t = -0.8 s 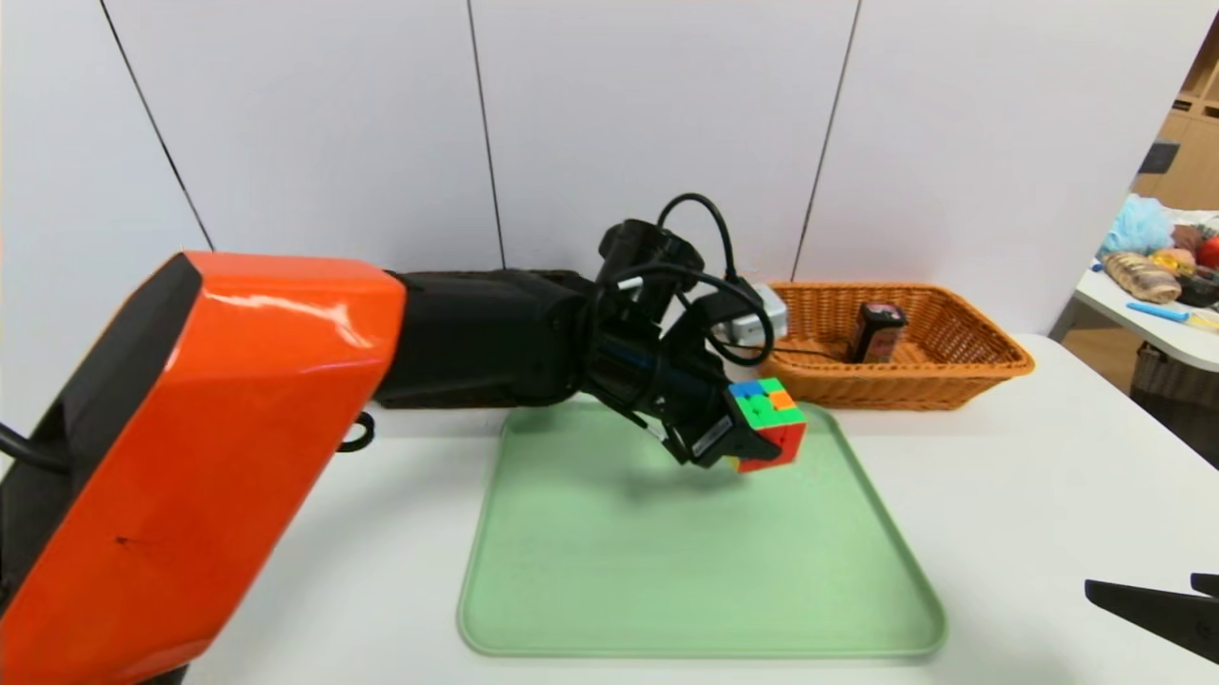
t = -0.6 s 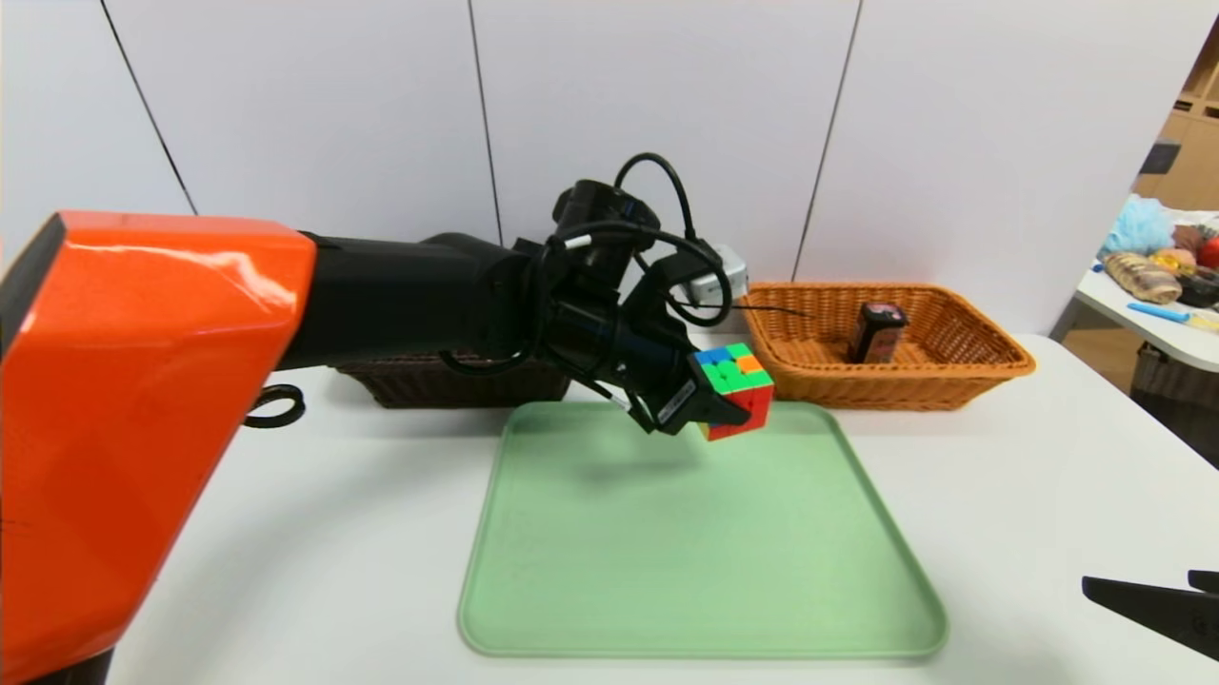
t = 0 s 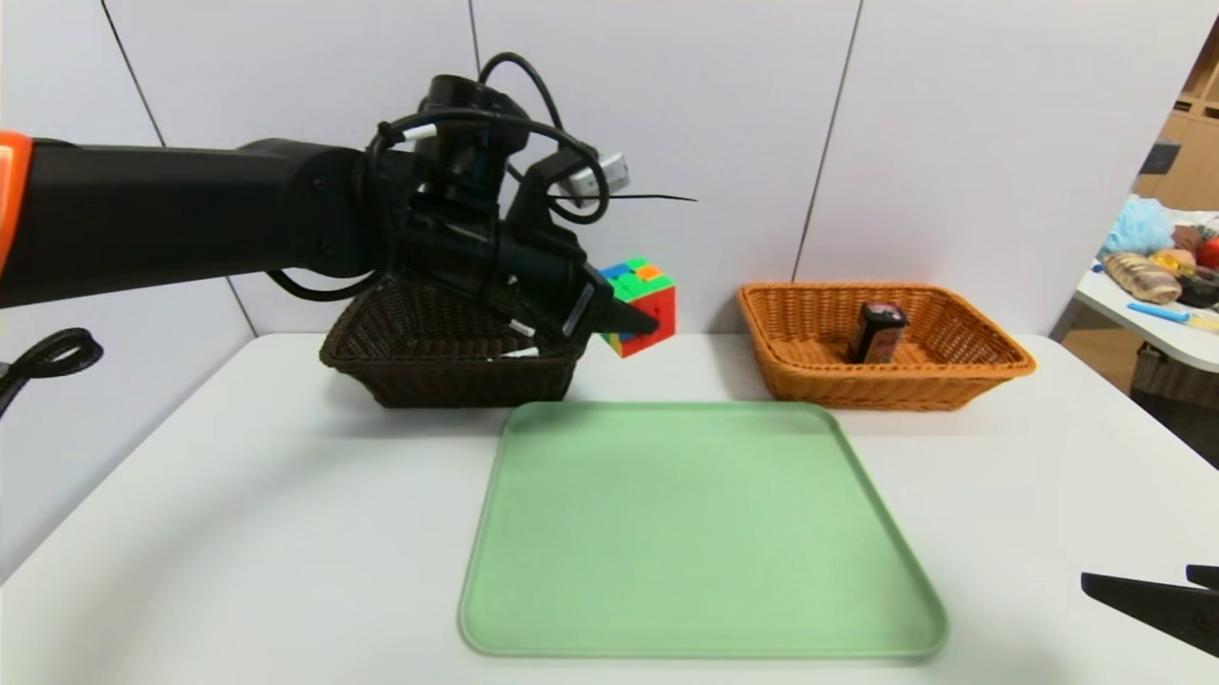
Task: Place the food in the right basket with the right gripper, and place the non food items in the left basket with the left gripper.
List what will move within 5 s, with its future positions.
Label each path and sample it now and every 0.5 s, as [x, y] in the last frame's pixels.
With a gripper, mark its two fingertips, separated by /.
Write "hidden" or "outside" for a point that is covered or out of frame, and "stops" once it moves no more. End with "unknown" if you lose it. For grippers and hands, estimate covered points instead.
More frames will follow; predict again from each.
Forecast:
Rubik's cube: [636, 308] [527, 267] [486, 278] [488, 315] [490, 335] stops
robot's left gripper: [627, 295]/[657, 325] [504, 258]/[541, 274] [469, 272]/[510, 282] [473, 306]/[512, 313] [475, 328]/[513, 335] [477, 331]/[514, 337] [477, 324]/[516, 331] [466, 317]/[523, 325] [415, 274]/[488, 280] [288, 297]/[386, 296] [131, 423]/[260, 423]
robot's right gripper: [1093, 584]/[1195, 573] [1092, 579]/[1194, 568] [1085, 571]/[1188, 561] [1080, 572]/[1183, 563] [1080, 574]/[1183, 564] [1082, 574]/[1184, 564] [1084, 573]/[1187, 563] [1089, 575]/[1191, 564] [1100, 570]/[1202, 558] [1112, 586]/[1207, 564] [1158, 681]/outside

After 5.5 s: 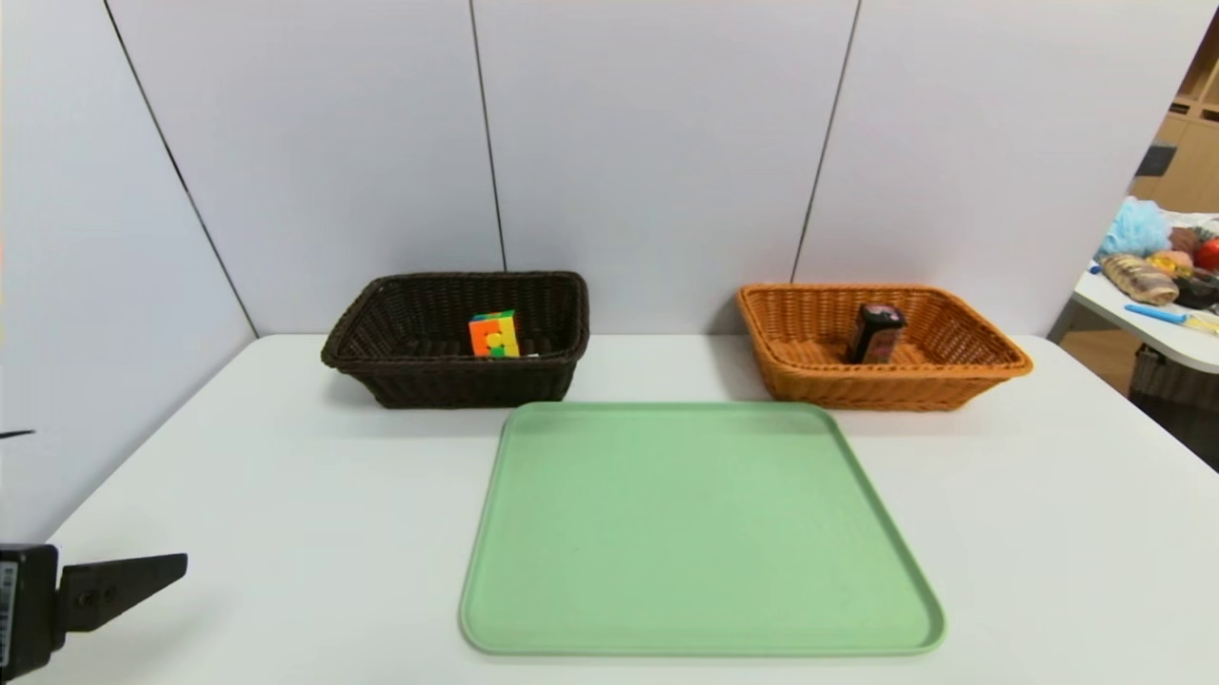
robot's left gripper: [31, 569]/[175, 566] outside/[110, 657] outside outside outside outside outside outside outside stops

